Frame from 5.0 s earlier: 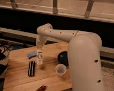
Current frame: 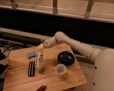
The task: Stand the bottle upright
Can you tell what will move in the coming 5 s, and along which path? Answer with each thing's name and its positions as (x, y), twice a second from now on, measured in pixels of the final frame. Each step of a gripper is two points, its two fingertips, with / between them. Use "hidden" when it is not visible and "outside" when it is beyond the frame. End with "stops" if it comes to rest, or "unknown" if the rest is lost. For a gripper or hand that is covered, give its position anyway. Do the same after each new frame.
clear bottle with white label: (39, 58) (39, 58) (39, 57) (40, 57) (40, 56) (40, 56) (40, 56) (40, 55) (40, 55) stops
robot's right gripper: (38, 49)/(39, 49) (38, 48)/(39, 48) (38, 45)/(39, 45) (39, 45)/(40, 45) (39, 46)/(40, 46) (39, 46)/(40, 46) (38, 46)/(39, 45) (39, 45)/(40, 44) (40, 44)/(40, 43) (40, 44)/(40, 44) (40, 45)/(41, 44)

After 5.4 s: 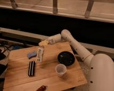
clear bottle with white label: (40, 53) (41, 52) (42, 51) (43, 51) (44, 50) (44, 49) (45, 48) (46, 48) (46, 48) (47, 48) (48, 47)
robot's right gripper: (39, 45)/(40, 44) (39, 45)/(40, 45) (40, 44)/(40, 43) (42, 44)/(42, 44) (42, 45)/(42, 44) (41, 45)/(42, 44) (43, 42)/(43, 41) (44, 40)/(44, 39) (44, 40)/(44, 39) (44, 41)/(45, 40) (45, 38)/(45, 37)

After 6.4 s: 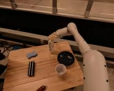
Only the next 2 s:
robot's right gripper: (49, 39)/(49, 38) (50, 39)/(50, 38) (49, 40)/(50, 38) (48, 42)/(51, 36) (48, 43)/(51, 36)

